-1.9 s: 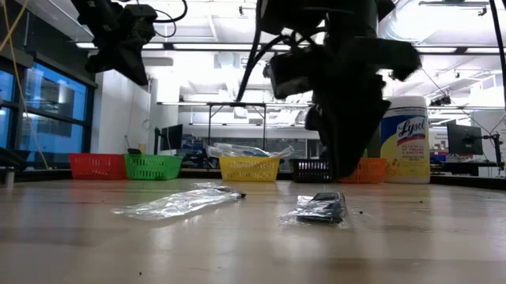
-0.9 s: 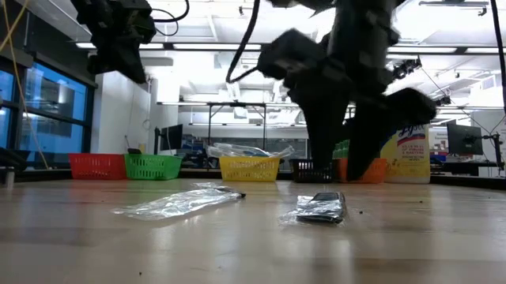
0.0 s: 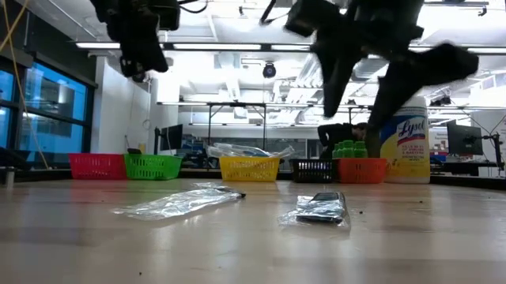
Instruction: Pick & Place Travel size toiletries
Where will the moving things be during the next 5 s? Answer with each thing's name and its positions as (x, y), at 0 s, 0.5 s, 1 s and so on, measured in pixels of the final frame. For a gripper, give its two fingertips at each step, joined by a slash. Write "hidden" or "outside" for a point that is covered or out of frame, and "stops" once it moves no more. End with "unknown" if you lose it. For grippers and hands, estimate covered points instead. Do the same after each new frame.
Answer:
black comb in plastic sleeve: (320, 207) (320, 207) (320, 207) (320, 208) (329, 210) (333, 210) (323, 208) (315, 206) (311, 203) (305, 201) (299, 199)
robot's left gripper: (166, 58)/(166, 57) (224, 40)/(223, 39) (301, 69)/(301, 67) (337, 171)/(337, 170) (332, 211)/(333, 211) (319, 226)/(319, 226) (305, 236)/(305, 236) (293, 246)/(293, 246) (294, 245)/(294, 245) (291, 247)/(291, 248) (288, 250)/(288, 250)
robot's right gripper: (327, 128)/(366, 140) (351, 77)/(379, 89) (364, 112)/(392, 128) (384, 102)/(410, 121) (366, 78)/(393, 108) (338, 162)/(371, 182) (310, 182)/(343, 203) (293, 192)/(324, 217) (300, 197)/(318, 213) (295, 219)/(310, 236) (300, 223)/(301, 226)

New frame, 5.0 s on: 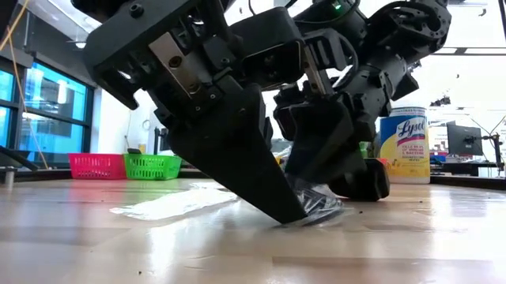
black comb in plastic sleeve: (299, 199) (305, 198) (306, 170) (299, 100) (277, 28) (262, 5) (253, 2) (249, 2) (246, 3) (232, 6) (218, 46)
clear plastic wrapper: (176, 204) (176, 204) (172, 203) (164, 201) stops
robot's left gripper: (288, 250)/(288, 250) (286, 250)/(285, 250) (216, 183)/(210, 177) (189, 87)/(187, 82) (236, 47)/(239, 34) outside outside outside outside outside (245, 11)/(245, 11)
robot's right gripper: (300, 223)/(301, 226) (301, 224)/(301, 224) (300, 217)/(300, 217) (288, 121)/(288, 122) (282, 25)/(282, 25) outside outside outside outside outside outside

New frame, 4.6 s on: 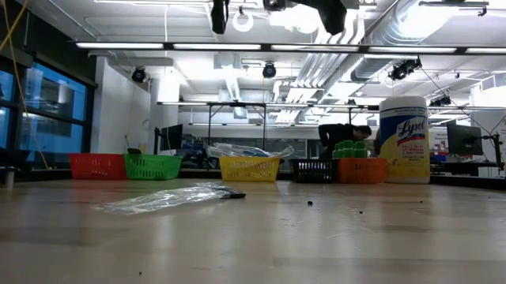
black comb in plastic sleeve: (229, 7) (215, 55) (162, 113) (157, 148) (155, 156) (154, 163) stops
robot's left gripper: outside (230, 30)/(230, 30) (175, 91)/(175, 91) (168, 129)/(168, 129) (155, 137)/(159, 136) (157, 131)/(164, 129) (161, 89)/(167, 86) (160, 71)/(165, 66) (163, 73)/(166, 68) (169, 100)/(172, 92) (184, 92)/(187, 81)
robot's right gripper: outside outside outside/(309, 1) outside/(312, 7) outside/(314, 11) outside/(314, 12) outside/(316, 18) outside/(316, 19) outside/(313, 21) (280, 17)/(294, 48) (276, 53)/(294, 77)

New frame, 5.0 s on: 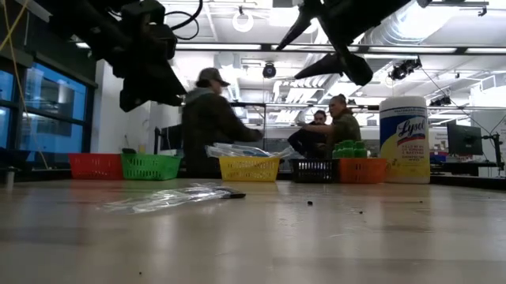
robot's left gripper: (184, 92)/(187, 81) (185, 93)/(190, 82) (191, 108)/(199, 98) (212, 147)/(223, 140) (200, 174)/(211, 170) (201, 173)/(212, 170) (192, 182)/(202, 179) (191, 186)/(201, 184) (198, 174)/(208, 171) (216, 177)/(226, 173) (223, 174)/(233, 169)
robot's right gripper: (276, 53)/(294, 77) (280, 46)/(296, 68) (310, 49)/(324, 67) (314, 55)/(326, 71) (318, 55)/(329, 74) (316, 69)/(332, 92) (269, 108)/(293, 136) (258, 145)/(288, 175) (253, 141)/(283, 172) stops

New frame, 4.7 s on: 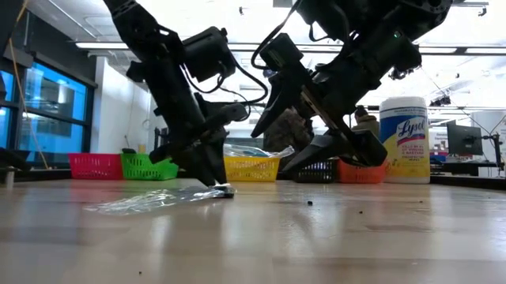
black comb in plastic sleeve: (219, 191) (219, 191) (220, 191) (219, 191) (215, 191) (210, 191) (208, 191) (212, 191) stops
robot's left gripper: (217, 177)/(227, 173) (220, 175)/(229, 171) (221, 180)/(231, 176) (216, 189)/(225, 186) (215, 190)/(224, 187) (198, 167)/(206, 164) (198, 171)/(205, 169) (206, 179)/(214, 174) (208, 168)/(225, 156) (215, 166)/(240, 159) (216, 168)/(243, 162)
robot's right gripper: (252, 139)/(282, 171) (253, 139)/(282, 171) (251, 135)/(281, 169) (220, 159)/(249, 193) (198, 173)/(230, 205) (206, 160)/(238, 192) (222, 130)/(251, 159) (255, 83)/(281, 111) (268, 70)/(291, 96) (287, 32)/(305, 60) (313, 13)/(327, 39)

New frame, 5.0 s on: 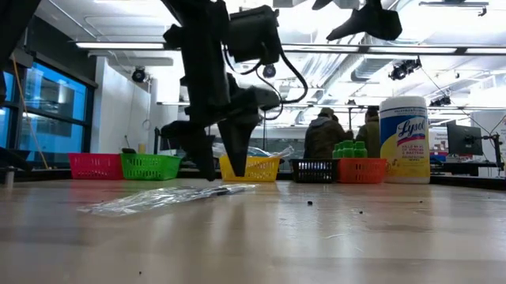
black comb in plastic sleeve: (215, 191) (214, 191) (213, 190) (210, 190) (204, 190) (193, 188) (188, 188) stops
clear plastic wrapper: (143, 202) (143, 202) (143, 202) (135, 200) (128, 200) stops
robot's left gripper: (216, 168)/(243, 162) (207, 181)/(235, 179) (186, 199)/(213, 203) (172, 211)/(184, 214) (178, 204)/(184, 206) (182, 205)/(182, 205) (185, 164)/(195, 165) (171, 176)/(185, 180) (165, 191)/(168, 196) (160, 204)/(160, 207) (159, 204)/(159, 205)

